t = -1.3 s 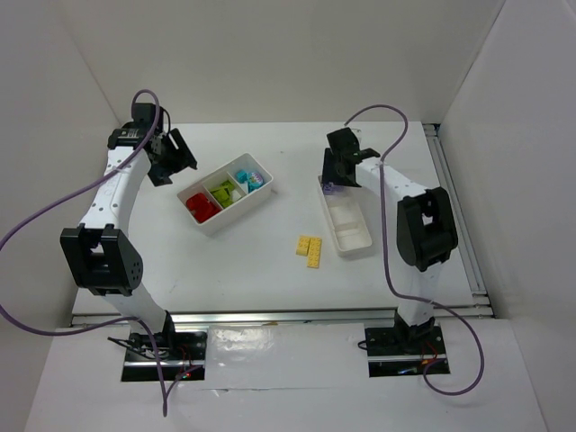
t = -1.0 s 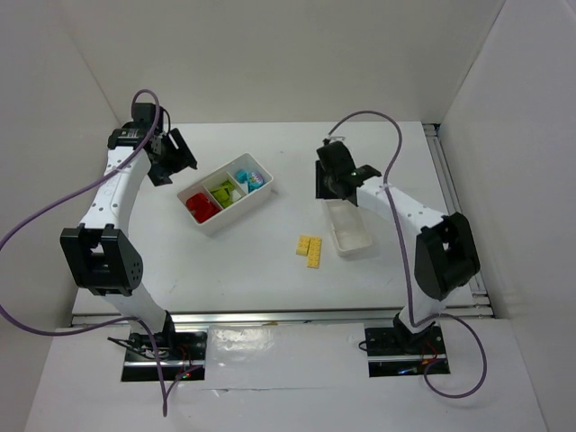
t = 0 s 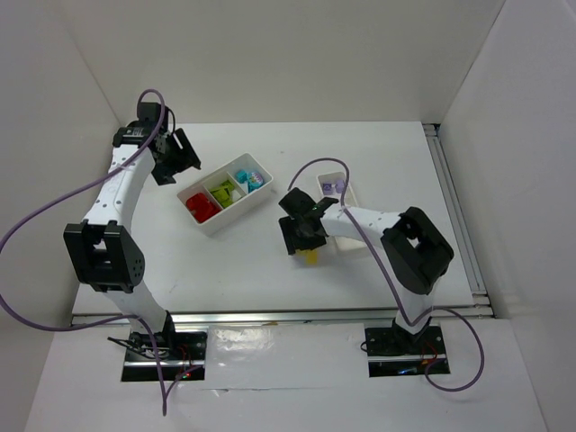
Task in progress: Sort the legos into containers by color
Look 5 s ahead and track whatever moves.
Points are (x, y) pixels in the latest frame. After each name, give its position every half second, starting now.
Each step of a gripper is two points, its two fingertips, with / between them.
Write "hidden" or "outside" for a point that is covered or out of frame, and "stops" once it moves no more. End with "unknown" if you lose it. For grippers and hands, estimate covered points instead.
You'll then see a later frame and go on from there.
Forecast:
short yellow lego brick: (301, 245) (298, 244) (295, 244) (292, 244) (288, 245) (286, 245) hidden hidden hidden (342, 217) hidden
robot's right gripper: (291, 253)/(309, 248) (287, 249)/(304, 243) (286, 247)/(303, 241) (281, 245)/(297, 239) (278, 246)/(289, 241) (277, 249)/(298, 240) (279, 244)/(289, 240) (332, 184)/(344, 183) (336, 206)/(354, 204) (296, 226)/(316, 221) (300, 252)/(316, 247)

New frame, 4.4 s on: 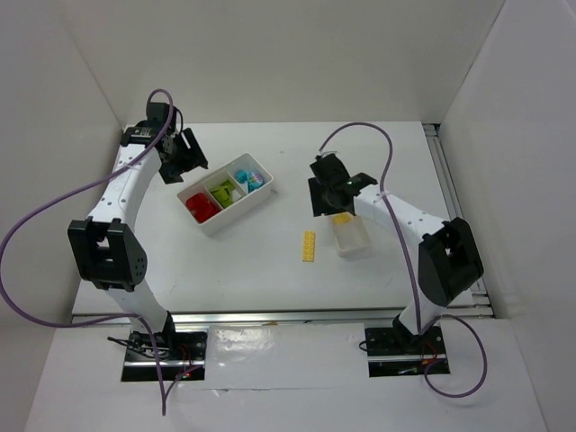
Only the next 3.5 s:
long yellow lego plate: (309, 246) (309, 246) (309, 243) hidden hidden (340, 209) stops
robot's right gripper: (317, 211)/(334, 208) (301, 253)/(320, 247) (302, 246)/(312, 243) (329, 199)/(339, 200) (341, 201)/(350, 205) (335, 201)/(355, 211) (359, 176)/(383, 194) (417, 181)/(438, 204)

